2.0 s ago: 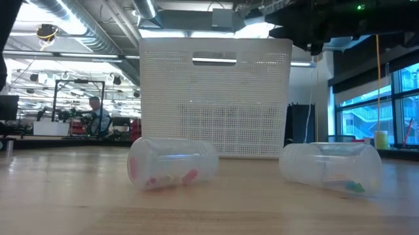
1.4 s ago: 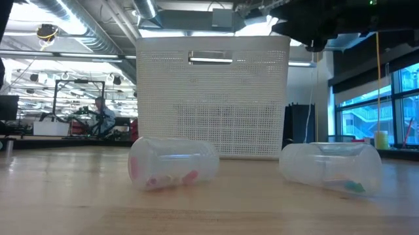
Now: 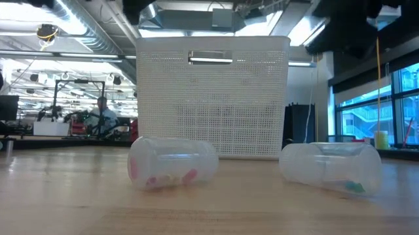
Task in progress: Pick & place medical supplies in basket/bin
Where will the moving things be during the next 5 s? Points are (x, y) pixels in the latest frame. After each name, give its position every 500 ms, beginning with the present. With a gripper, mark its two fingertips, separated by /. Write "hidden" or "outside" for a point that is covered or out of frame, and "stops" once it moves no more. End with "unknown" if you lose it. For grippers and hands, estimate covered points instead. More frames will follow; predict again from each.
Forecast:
clear bottle with green pills: (331, 167) (331, 167) (331, 167) (336, 166) (346, 163) (350, 127) (349, 25) (353, 27) (343, 73) (339, 95) (335, 117)
robot's left gripper: outside (162, 2)/outside (163, 1)/outside (162, 7)/outside (162, 7)/outside (162, 8)/outside stops
robot's right gripper: (313, 4)/(308, 39) (308, 84)/(306, 112) (295, 86)/(300, 124) (293, 143)/(300, 158) (305, 163)/(309, 169) (282, 120)/(284, 130) outside/(308, 10) outside/(327, 14) (326, 57)/(327, 64) (326, 87)/(332, 90) (319, 106)/(328, 108)

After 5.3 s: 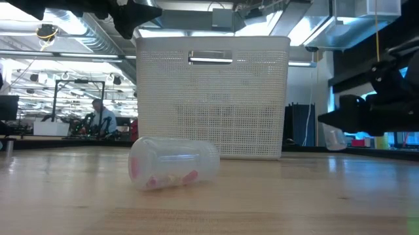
clear bottle with green pills: (333, 130) (330, 141) hidden hidden hidden hidden hidden (370, 21) hidden hidden hidden
robot's left gripper: (161, 12)/outside (161, 12)/outside (161, 12)/outside (161, 12)/outside (161, 12)/outside (161, 12)/outside (161, 12)/outside (163, 2)/outside outside outside outside
robot's right gripper: (318, 112)/(327, 113) (315, 123)/(324, 123) (310, 138)/(320, 137) (307, 145)/(320, 144) (306, 151)/(318, 151) (308, 151)/(315, 150) (310, 131)/(314, 135) outside outside outside outside

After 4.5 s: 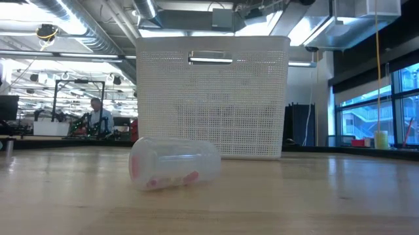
clear bottle with green pills: hidden hidden hidden hidden hidden hidden hidden (209, 19) hidden (215, 60) hidden
robot's left gripper: outside outside outside outside outside outside outside (204, 21)/(206, 17) (210, 40)/(212, 36) (213, 68)/(215, 65) (212, 110)/(214, 109)
robot's right gripper: outside outside outside outside outside outside outside outside/(289, 13) (278, 20)/(292, 37) (281, 33)/(297, 48) (283, 37)/(300, 52)

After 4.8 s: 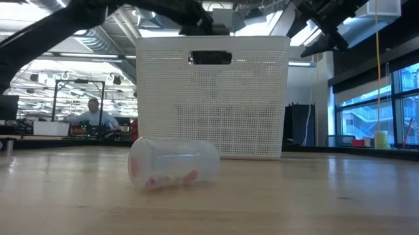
robot's left gripper: (212, 96)/(214, 94) (213, 122)/(216, 121) (216, 128)/(219, 127) (216, 127)/(219, 126) (210, 73)/(213, 71) outside outside outside outside stops
robot's right gripper: (283, 37)/(300, 51) (283, 37)/(300, 52) (283, 37)/(300, 52) (282, 37)/(299, 52) (281, 35)/(298, 50) outside/(274, 13) outside outside outside/(185, 35) (204, 78)/(191, 99) (223, 105)/(198, 109)

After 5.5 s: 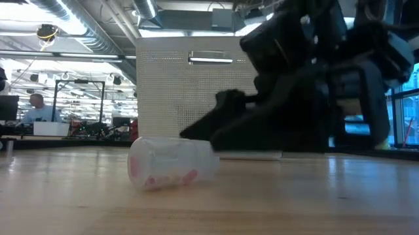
clear bottle with pink pills: (174, 163) (174, 163) (174, 160) (175, 140) (206, 11) hidden hidden hidden hidden hidden hidden
robot's right gripper: (209, 124)/(181, 122) (193, 174)/(165, 162) (188, 171)/(168, 164) (180, 140)/(172, 145) outside/(199, 20) outside (225, 35)/(231, 42) (237, 67)/(244, 72) (234, 77)/(240, 81) (242, 82)/(244, 83) (242, 91)/(245, 93)

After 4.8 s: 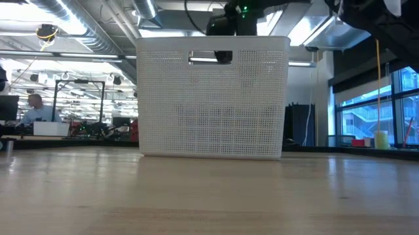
white perforated plastic basket: (212, 97) (212, 97) (215, 97) (219, 97) (222, 97) stops
robot's right gripper: (244, 86)/(247, 88) (239, 89)/(242, 92) (254, 104)/(259, 106) (246, 99)/(252, 101) (253, 105)/(259, 107) (254, 116)/(259, 117) (255, 119)/(259, 120) (255, 123)/(259, 124) (254, 122)/(260, 124) (243, 108)/(252, 113) (235, 46)/(243, 57)

